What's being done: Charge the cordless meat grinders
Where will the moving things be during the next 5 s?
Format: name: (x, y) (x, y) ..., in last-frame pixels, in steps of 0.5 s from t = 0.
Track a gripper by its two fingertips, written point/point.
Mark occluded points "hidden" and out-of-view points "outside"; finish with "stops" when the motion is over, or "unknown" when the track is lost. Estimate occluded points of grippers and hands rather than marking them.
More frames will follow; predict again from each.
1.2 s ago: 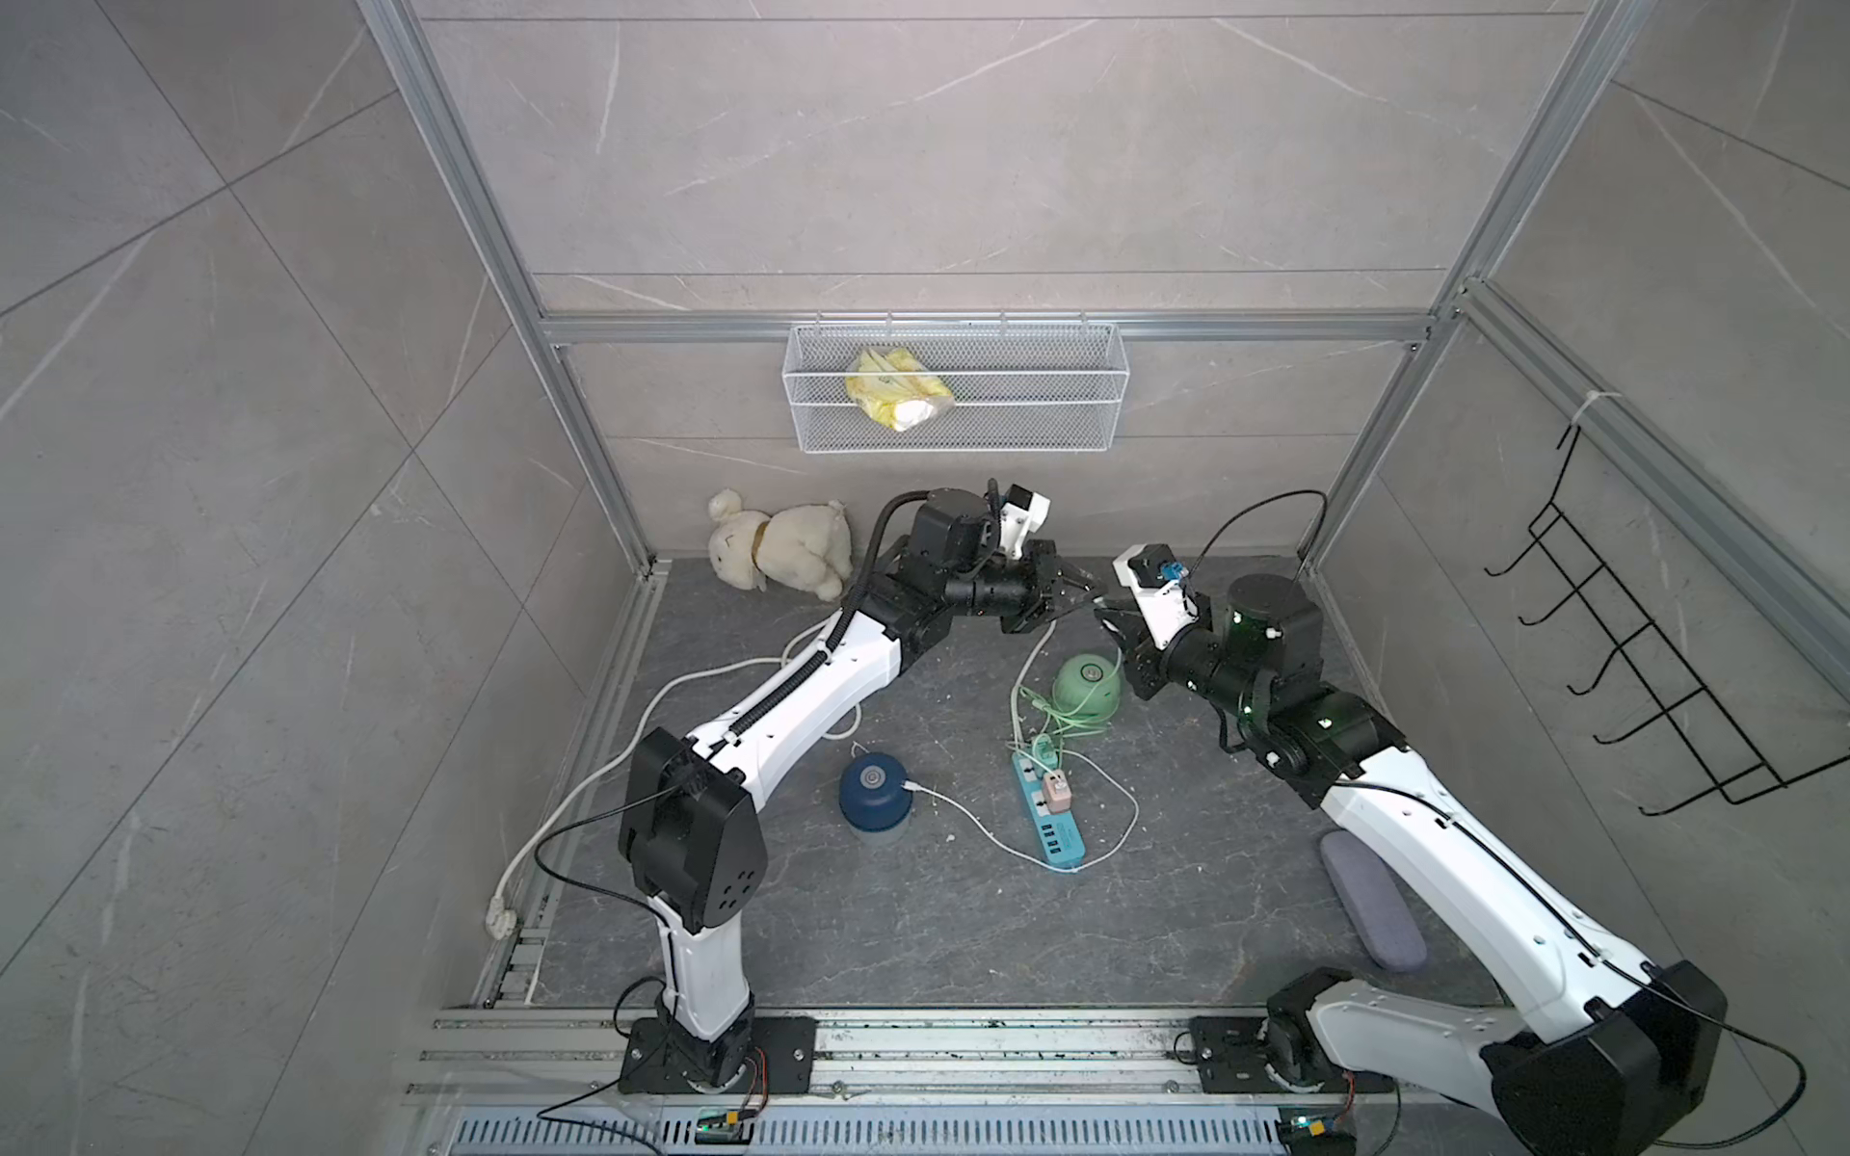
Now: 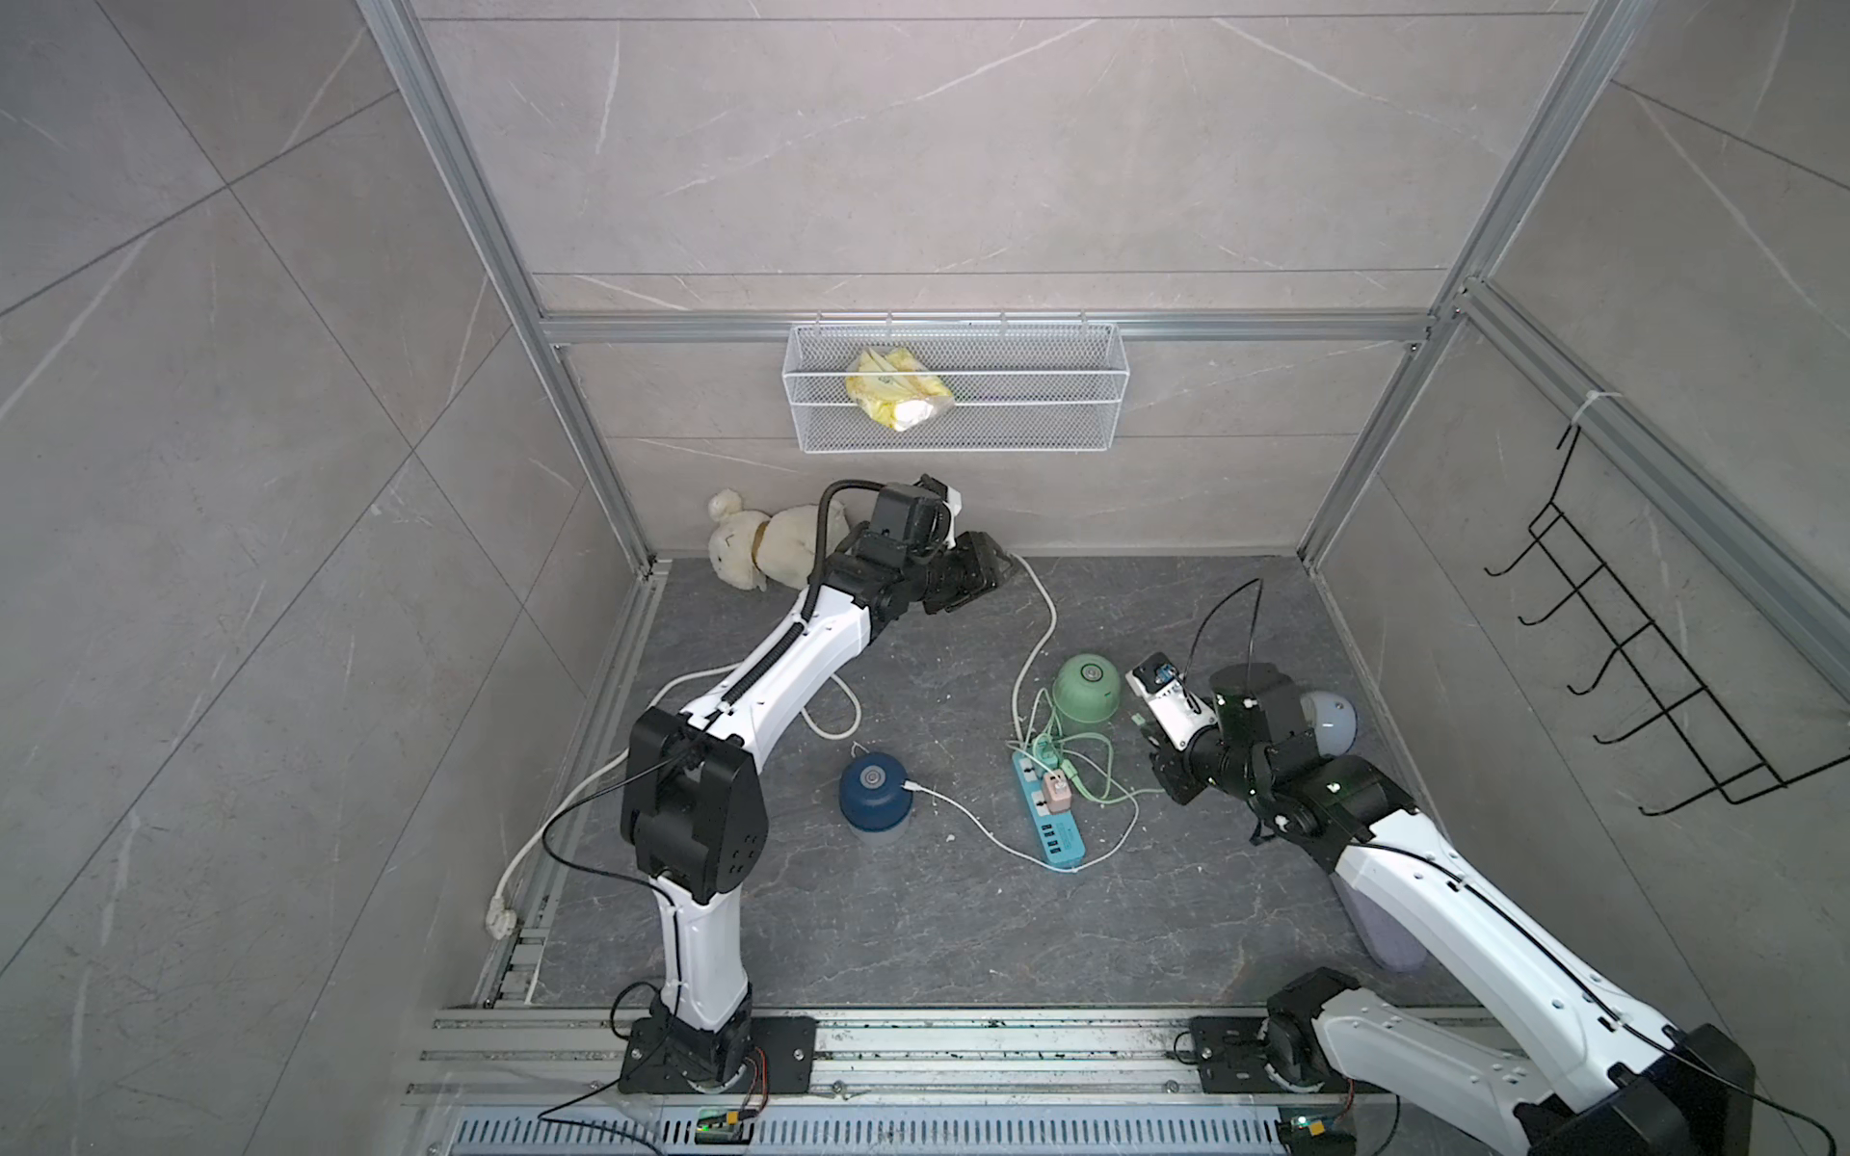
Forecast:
robot's left gripper: (995, 580)/(1020, 567) (1034, 630)/(1059, 621) (1063, 642)/(1088, 636) (1072, 660)/(1096, 655) stops

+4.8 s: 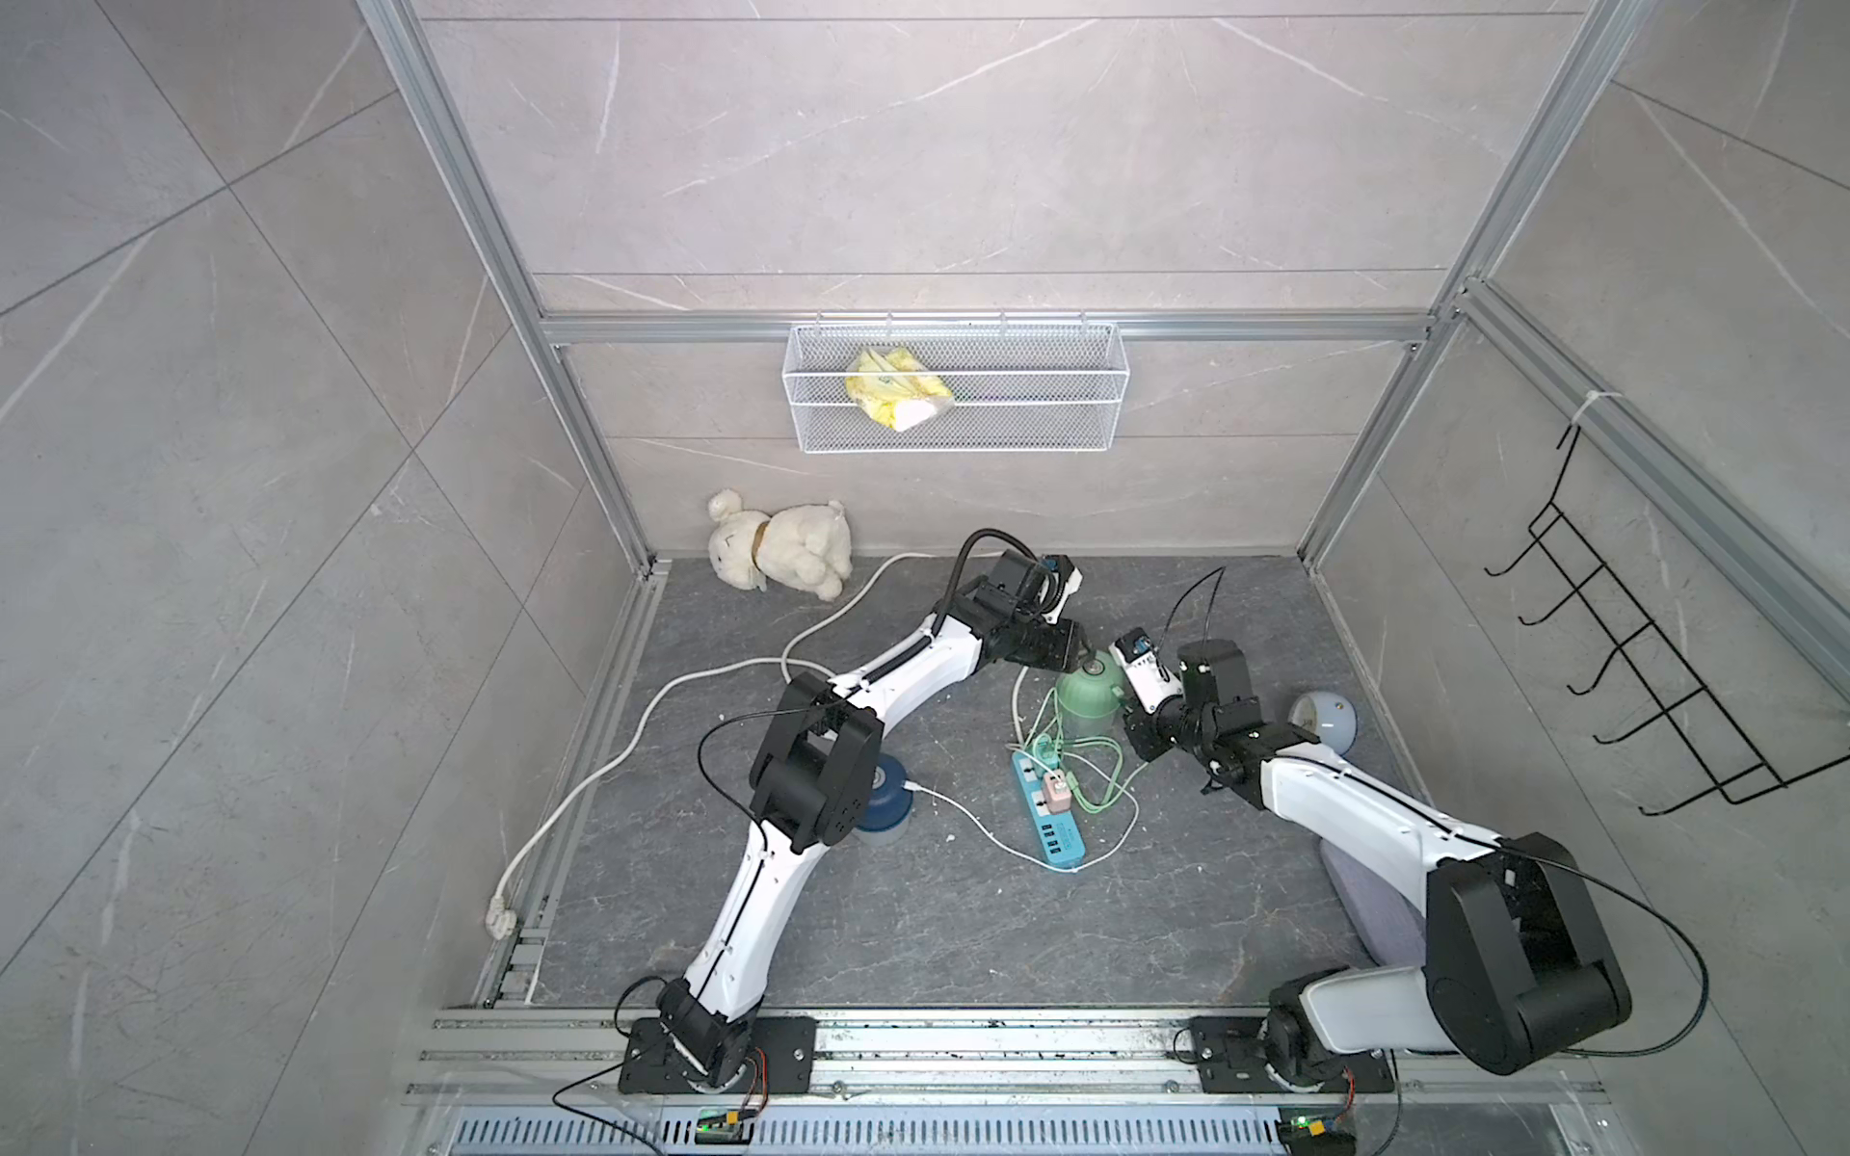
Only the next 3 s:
robot's left gripper: (1077, 655)/(1097, 658) (1079, 664)/(1106, 669) (913, 630)/(970, 627) (683, 726)/(747, 710) (709, 734)/(772, 728) stops
robot's right gripper: (1122, 701)/(1125, 699) (1118, 711)/(1141, 697) (1185, 701)/(1236, 697) (1180, 722)/(1232, 724) (1174, 705)/(1236, 707) stops

